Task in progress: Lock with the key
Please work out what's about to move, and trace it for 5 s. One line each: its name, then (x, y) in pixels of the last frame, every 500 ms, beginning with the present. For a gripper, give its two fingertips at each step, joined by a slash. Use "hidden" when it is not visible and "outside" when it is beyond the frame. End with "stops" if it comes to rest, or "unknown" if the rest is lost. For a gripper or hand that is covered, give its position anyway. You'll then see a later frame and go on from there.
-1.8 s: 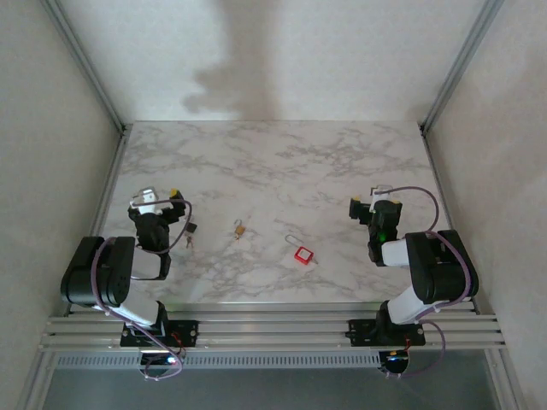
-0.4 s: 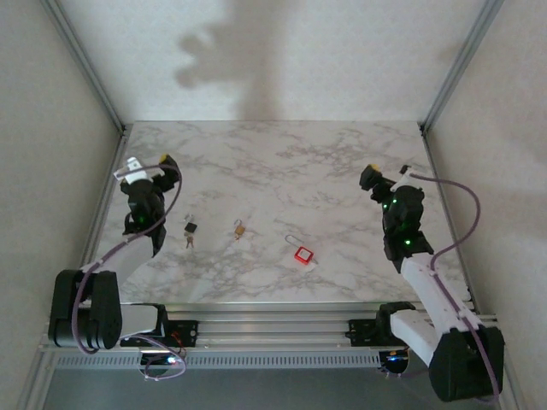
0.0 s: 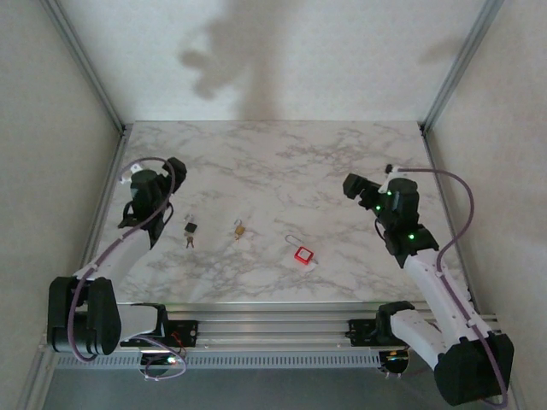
red padlock: (300, 251) (300, 251) (300, 251) (300, 251) (300, 251) (300, 251) (298, 251) (289, 251) (279, 251) (270, 250) (260, 248)
robot's left gripper: (158, 184)/(175, 163) (179, 201)/(198, 182) (188, 206)/(208, 188) (189, 208)/(209, 189) (188, 209)/(208, 190) (188, 209)/(208, 190) (187, 208)/(208, 190) (187, 209)/(208, 190) (190, 208)/(211, 190) (202, 209)/(222, 194) (225, 213)/(237, 203)
robot's right gripper: (351, 177)/(378, 187) (316, 215)/(345, 214) (304, 233)/(331, 227) (291, 257)/(314, 248) (293, 262)/(313, 252) (296, 260)/(312, 252) (294, 262)/(311, 253) (294, 260)/(306, 253) (293, 259)/(302, 254) (269, 264)/(276, 258) (264, 264)/(269, 258)

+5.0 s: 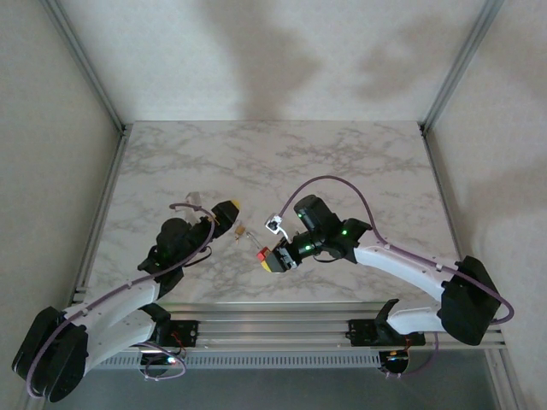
robot's left gripper: (225, 213)/(237, 203) (245, 219)/(253, 213) (252, 221)/(261, 217) (251, 221)/(260, 218) (247, 217)/(256, 213) (249, 218)/(254, 215) (249, 221)/(252, 218) (249, 223)/(252, 222) (250, 226)/(251, 226) stops
robot's right gripper: (264, 265)/(268, 258) (260, 263)/(264, 258) (258, 262)/(263, 256) (259, 259)/(263, 253) stops

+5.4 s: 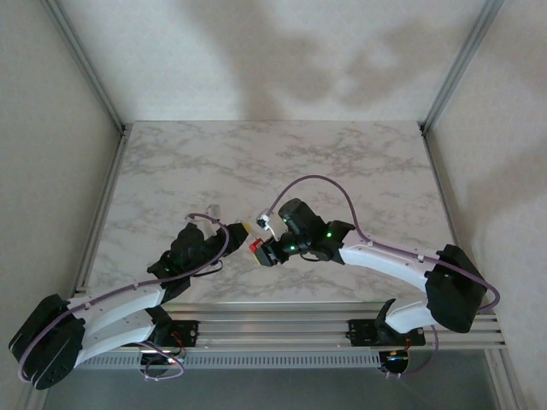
red padlock: (256, 243) (256, 241) (258, 239) (262, 237) (266, 237) (269, 236) (271, 232) (272, 223) (270, 223) (268, 229) (267, 231)
robot's left gripper: (248, 227)/(249, 226) (249, 225)/(249, 224) (251, 223)/(252, 222) (256, 221)/(257, 221) (260, 221)/(261, 221) (265, 222)/(266, 222) (267, 222)/(268, 221) (264, 223)/(272, 220) (247, 221)/(264, 215) (256, 228)/(270, 224) (259, 235)/(271, 232)
robot's right gripper: (256, 254)/(263, 248) (256, 251)/(263, 245) (257, 248)/(265, 242) (260, 246)/(268, 239) (264, 246)/(272, 239) (268, 246)/(276, 239) (268, 245)/(276, 238) (269, 236)/(277, 230) (267, 235)/(275, 228) (265, 242)/(272, 234) (265, 244)/(272, 236)

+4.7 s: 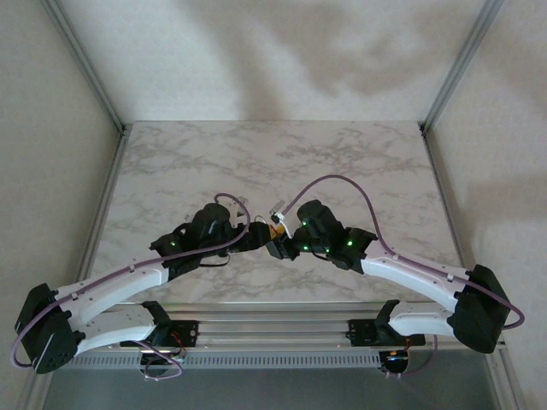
red padlock: (268, 230) (266, 232) (265, 234) (265, 234) (264, 234) (260, 234) (252, 230) (245, 217) (241, 207) (245, 204) (248, 202)
silver key: hidden hidden hidden hidden hidden hidden hidden (261, 223) (260, 210) (263, 206) (267, 202)
robot's left gripper: (257, 234)/(270, 231) (261, 235)/(271, 233) (263, 236)/(270, 234) (264, 236)/(268, 235) (263, 236)/(266, 235) (260, 234)/(263, 232) (248, 229)/(251, 227) (241, 215)/(242, 212) (236, 204)/(237, 201) (244, 202)/(244, 199) (247, 201)/(247, 198)
robot's right gripper: (266, 242)/(273, 235) (265, 245)/(272, 237) (263, 247)/(270, 239) (263, 247)/(270, 239) (262, 247)/(269, 239) (255, 249)/(270, 229) (272, 236)/(295, 213) (282, 230)/(307, 215) (305, 215)/(330, 212) (303, 209)/(323, 216) (306, 201)/(322, 217)

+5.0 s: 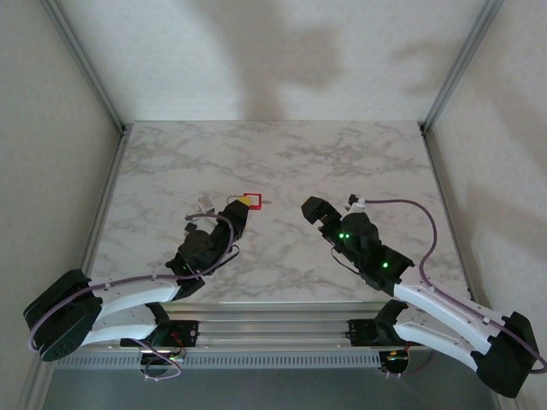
red padlock: (248, 202) (251, 200) (255, 200) (257, 200) (260, 202) (262, 203) stops
silver key: (267, 202) (270, 201) (273, 200) (275, 200) (278, 202) (279, 202) hidden hidden hidden hidden (280, 207)
robot's left gripper: (247, 201)/(247, 198) (248, 197)/(249, 194) (255, 200)/(255, 197) (258, 201)/(257, 198) (260, 204)/(259, 201) (262, 204)/(262, 201) stops
robot's right gripper: (306, 201)/(322, 217) (292, 192)/(306, 209) (283, 189)/(292, 204) (281, 191)/(289, 203) (279, 192)/(285, 203) (278, 196)/(283, 205) (277, 199)/(282, 207) (276, 201)/(280, 207) (276, 200)/(281, 209) (279, 203)/(283, 210) (278, 205)/(281, 210)

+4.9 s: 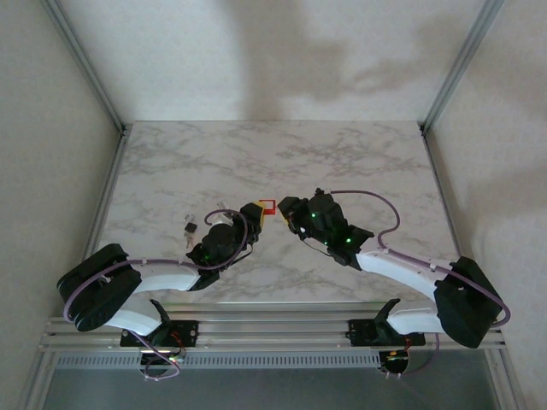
red padlock: (262, 207) (262, 207) (260, 205) (256, 204) (249, 208) (244, 214) stops
silver key: (280, 207) (279, 207) (278, 205) (274, 205) (266, 209) (262, 214) stops
robot's left gripper: (263, 208)/(263, 204) (263, 208)/(262, 204) (261, 206)/(261, 202) (257, 205)/(256, 201) (248, 207)/(248, 203) (244, 214)/(244, 210) stops
robot's right gripper: (279, 204)/(281, 210) (279, 206)/(280, 209) (275, 201)/(278, 207) (285, 196)/(296, 214) (281, 210)/(288, 222) (275, 208)/(279, 216) (268, 209)/(270, 216) (260, 207)/(263, 213) (257, 209)/(259, 214) (256, 211)/(257, 215) (256, 213)/(256, 216)

